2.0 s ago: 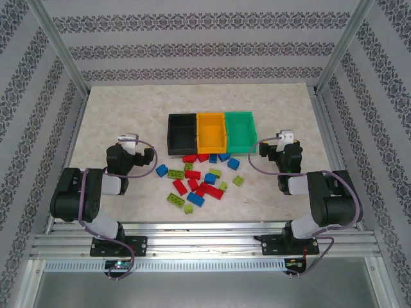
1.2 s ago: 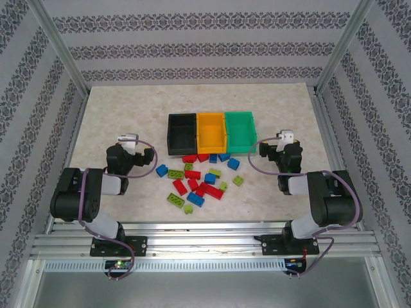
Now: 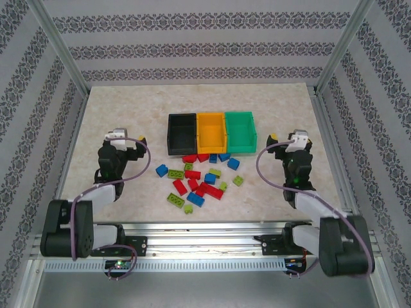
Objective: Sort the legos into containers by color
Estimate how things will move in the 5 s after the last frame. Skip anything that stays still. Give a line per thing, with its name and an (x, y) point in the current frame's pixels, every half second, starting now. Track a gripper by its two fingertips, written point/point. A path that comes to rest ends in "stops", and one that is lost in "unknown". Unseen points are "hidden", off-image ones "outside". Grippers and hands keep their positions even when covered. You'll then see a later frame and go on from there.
small blue brick: (162, 171) (162, 171) (162, 171) (162, 171) (161, 171) hidden hidden hidden (177, 137) stops
robot's left gripper: (118, 136)/(140, 137) (128, 148)/(146, 143) (143, 174)/(161, 167) (148, 171)/(168, 166) (156, 171)/(167, 170) (155, 159)/(164, 157) (176, 132)/(185, 131) (169, 137)/(183, 137) (155, 160)/(169, 161) (156, 161)/(170, 163) (153, 156)/(167, 158)
robot's right gripper: (275, 134)/(298, 137) (261, 134)/(278, 140) (240, 150)/(258, 153) (235, 156)/(255, 157) (236, 156)/(256, 156) (235, 155)/(255, 156) (237, 153)/(257, 154) (237, 153)/(257, 154) (230, 161)/(247, 160) (227, 160)/(244, 160) (229, 164)/(236, 164)

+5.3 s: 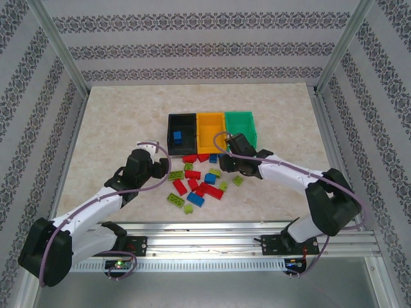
small lime green brick: (238, 181) (238, 181) (238, 181) (238, 181) hidden hidden hidden (242, 132) stops
robot's left gripper: (152, 156)/(166, 159) (150, 158)/(164, 160) (149, 158)/(164, 160) (151, 161)/(165, 163) (151, 162)/(166, 164) (151, 162)/(166, 164) (151, 162)/(166, 164) (154, 165)/(168, 167) stops
robot's right gripper: (224, 162)/(231, 162) (184, 129)/(195, 128) (192, 144)/(206, 141) (231, 173)/(245, 172) (233, 182)/(244, 182) (233, 161)/(239, 161) (230, 136)/(244, 137) (220, 174)/(232, 172) (209, 173)/(221, 171) (208, 171)/(216, 169) (216, 174)/(225, 173)

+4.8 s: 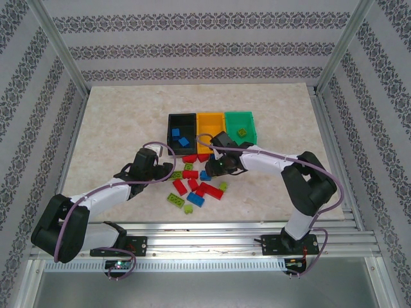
robot's left gripper: (154, 164)/(169, 166) (154, 164)/(169, 166) (154, 164)/(169, 166) (154, 164)/(169, 166) (154, 164)/(169, 166) (154, 164)/(169, 166) (157, 164)/(171, 166) (161, 172)/(177, 175) (163, 174)/(179, 175) (170, 173)/(180, 173) (172, 156)/(182, 156)
robot's right gripper: (210, 172)/(219, 170) (214, 172)/(224, 170) (214, 169)/(224, 168) (210, 170)/(221, 168) (214, 169)/(220, 168) (203, 132)/(214, 131) (212, 152)/(224, 151) (223, 158)/(234, 157) (222, 164)/(234, 162) stops

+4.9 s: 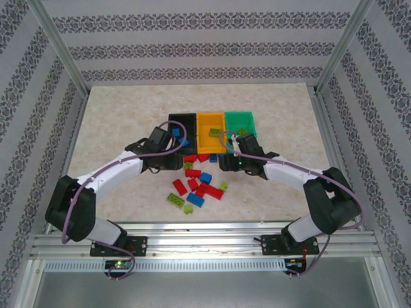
small lime green brick: (188, 166) (188, 166) (188, 166) (188, 166) hidden hidden hidden (216, 134) stops
robot's left gripper: (169, 163)/(179, 163) (193, 130)/(207, 130) (192, 135)/(209, 136) (179, 164)/(195, 167) (182, 164)/(195, 166) (180, 166)/(187, 168) (194, 144)/(202, 146) (200, 133)/(213, 136) (174, 148)/(188, 149) (156, 160)/(169, 161) (158, 162)/(170, 163)
robot's right gripper: (222, 162)/(233, 161) (228, 162)/(239, 162) (227, 160)/(238, 160) (225, 160)/(236, 160) (225, 160)/(236, 160) (225, 160)/(236, 160) (225, 160)/(236, 160) (225, 160)/(236, 160) (224, 163)/(234, 163) (223, 183)/(234, 182) (217, 188)/(227, 187)

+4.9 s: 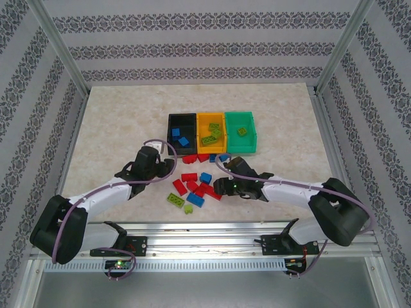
long lime green brick: (175, 200) (175, 200) (175, 200) (175, 200) (175, 200) hidden (175, 200) (175, 201) (176, 179) hidden (209, 132)
robot's left gripper: (158, 160)/(170, 162) (161, 161)/(173, 163) (161, 160)/(174, 162) (161, 160)/(173, 162) (151, 162)/(162, 161) stops
robot's right gripper: (216, 187)/(227, 186) (216, 181)/(222, 181) (215, 133)/(223, 135) (204, 151)/(213, 151) (188, 193)/(197, 188) (173, 201)/(181, 193) (174, 205)/(182, 196) (174, 204)/(179, 198) (175, 171)/(182, 167) (201, 135)/(212, 133) (195, 166)/(205, 162)

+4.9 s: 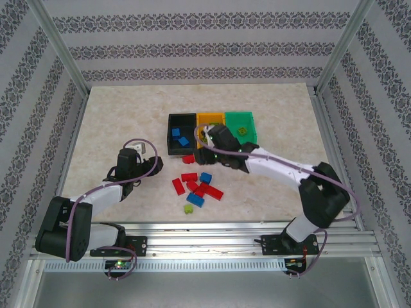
small lime green brick: (188, 209) (188, 209) hidden hidden hidden hidden (205, 125) stops
robot's left gripper: (149, 162)/(160, 160) (149, 163)/(160, 160) (149, 163)/(160, 160) (150, 163)/(160, 160) (151, 163)/(161, 160) (153, 164)/(164, 162) (154, 164)/(164, 161) (156, 166)/(166, 163) (156, 165)/(166, 162) (152, 160)/(162, 158) (151, 153)/(162, 152)
robot's right gripper: (197, 155)/(207, 152) (191, 209)/(200, 202) (185, 218)/(196, 211) (183, 212)/(190, 208) (190, 171)/(197, 168) (208, 121)/(216, 122) (205, 126)/(216, 127) (217, 154)/(228, 152) (226, 153)/(237, 152) (237, 129)/(248, 130) (235, 126)/(245, 126)

